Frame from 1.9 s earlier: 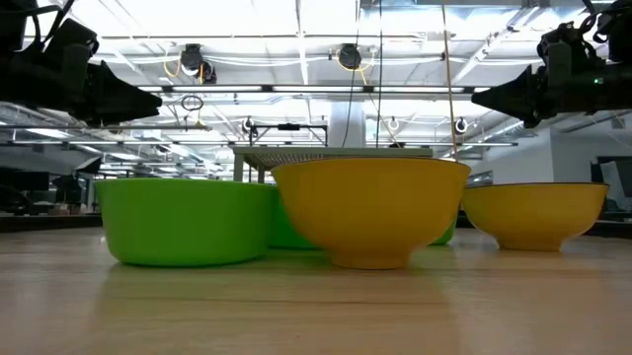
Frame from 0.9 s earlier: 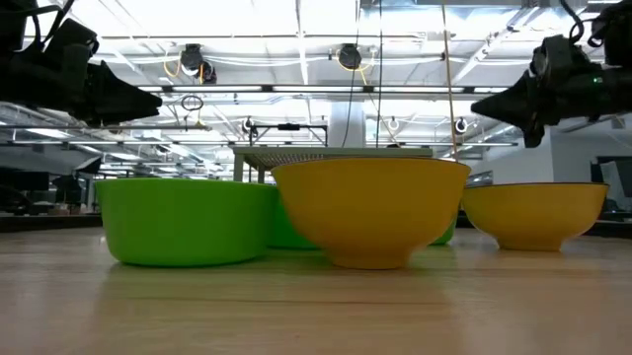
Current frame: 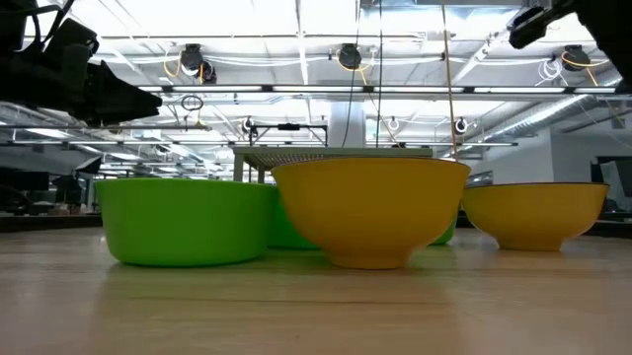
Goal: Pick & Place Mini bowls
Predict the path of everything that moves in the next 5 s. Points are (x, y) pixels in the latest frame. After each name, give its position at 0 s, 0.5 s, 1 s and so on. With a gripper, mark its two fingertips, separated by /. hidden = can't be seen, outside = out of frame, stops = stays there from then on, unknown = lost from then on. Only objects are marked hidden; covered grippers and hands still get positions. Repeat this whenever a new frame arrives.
yellow bowl with floral interior: (534, 214) (534, 214) (534, 214) (534, 214) (535, 214) (538, 214) (545, 214) (571, 216) (577, 209) (563, 35) (475, 51)
robot's right gripper: outside (492, 3)/(485, 10) (497, 122)/(490, 130) (555, 180)/(551, 186) (555, 201)/(554, 205) (564, 211)/(564, 214) (564, 212)/(563, 213) (553, 209)/(553, 210) (548, 189)/(548, 189) (503, 58)/(503, 59) (431, 35)/(431, 35)

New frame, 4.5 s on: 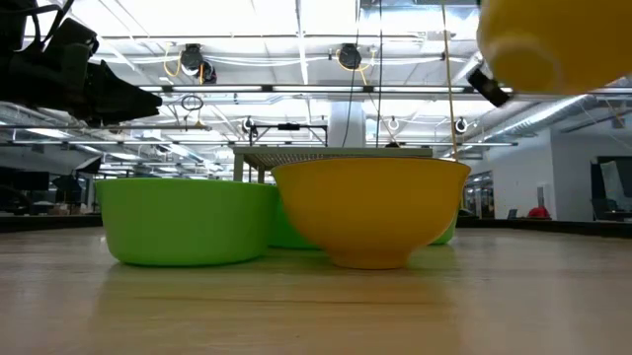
yellow bowl with floral interior: (563, 35) (475, 51) (354, 50) (318, 40) (313, 33) (312, 33) (296, 42) (268, 30) (292, 11) (291, 24) (280, 106)
robot's left gripper: (161, 109)/(162, 101) (161, 109)/(162, 101) (163, 82)/(162, 63) (183, 57)/(179, 41) (276, 25)/(289, 36) (273, 30)/(289, 45) (263, 38)/(265, 39) (246, 19)/(246, 19) outside (263, 39)/(263, 39) (262, 129)/(263, 128)
robot's right gripper: (503, 58)/(503, 59) (431, 35)/(431, 35) (348, 29)/(348, 29) (338, 14)/(338, 14) (337, 10)/(337, 10) (336, 8)/(336, 8) (327, 34)/(329, 32) (324, 97)/(335, 88) (340, 77)/(350, 71) (368, 59)/(376, 55) (382, 55)/(389, 52)

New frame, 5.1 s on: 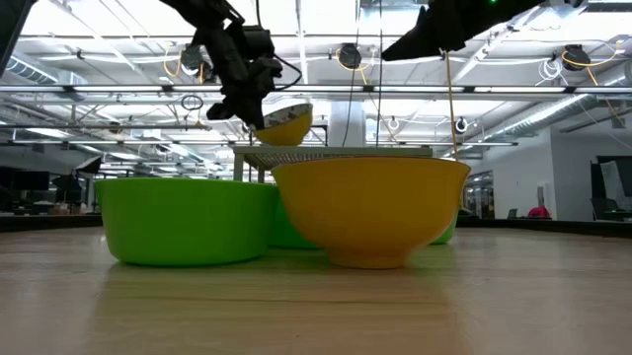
yellow bowl with floral interior: (280, 123) (275, 127) (269, 126) (264, 125) (267, 126) (273, 126) stops
robot's left gripper: (261, 132)/(261, 132) (248, 137)/(248, 136) (246, 131)/(246, 131) (238, 133)/(239, 132) (239, 133)/(245, 128) (246, 129)/(254, 121) (238, 73)/(243, 62) (184, 104)/(186, 96) (183, 155)/(188, 150) (212, 69)/(217, 67) (216, 41)/(221, 34)
robot's right gripper: (383, 56)/(389, 53) (382, 56)/(389, 53) (382, 55)/(389, 53) (382, 55)/(389, 53) (382, 55)/(389, 53) (382, 55)/(389, 53) (383, 56)/(389, 53) (385, 62)/(391, 59) (389, 53)/(394, 52) (435, 21)/(434, 29) (465, 65)/(434, 69)

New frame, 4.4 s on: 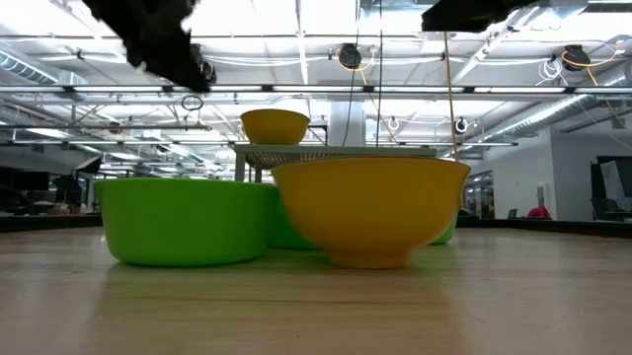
yellow bowl with floral interior: (370, 209) (370, 209) (370, 209) (370, 209) (370, 209) (370, 209) (388, 171) (406, 132) (411, 98) (386, 79) (371, 87)
robot's left gripper: (206, 90)/(212, 89) (219, 45)/(223, 40) (217, 50)/(224, 43) (218, 58)/(225, 49) (219, 61)/(225, 50) (221, 60)/(227, 46) (221, 59)/(227, 45) (221, 59)/(227, 45) (222, 57)/(227, 43) (236, 52)/(240, 33) outside
robot's right gripper: (425, 17)/(424, 25) (459, 38)/(435, 49) (461, 135)/(413, 124) (416, 92)/(391, 104) (427, 187)/(427, 196) (416, 188)/(417, 197) (404, 206)/(403, 209) (394, 179)/(393, 179) (397, 64)/(397, 64) (394, 52)/(394, 51) (382, 58)/(382, 58)

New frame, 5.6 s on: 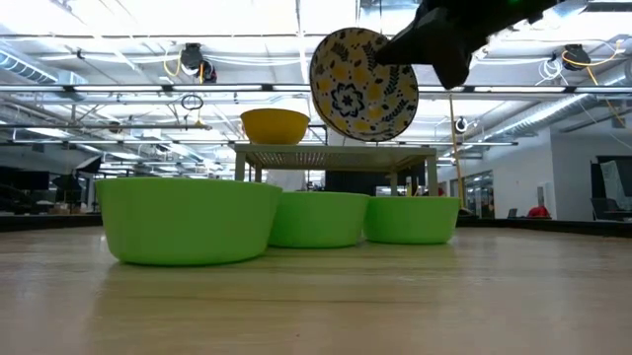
yellow bowl with floral interior: (363, 85) (365, 50) (366, 16) (365, 22) (367, 39) (357, 29) (338, 9) hidden (282, 0) (274, 3) (259, 7)
robot's left gripper: outside outside outside outside outside (346, 20)/(347, 20) outside outside outside outside (243, 4)/(243, 3)
robot's right gripper: (377, 56)/(377, 56) (381, 24)/(381, 24) outside outside (381, 3)/(382, 3) (382, 3)/(382, 3) outside outside outside (462, 71)/(454, 75) (431, 72)/(430, 74)

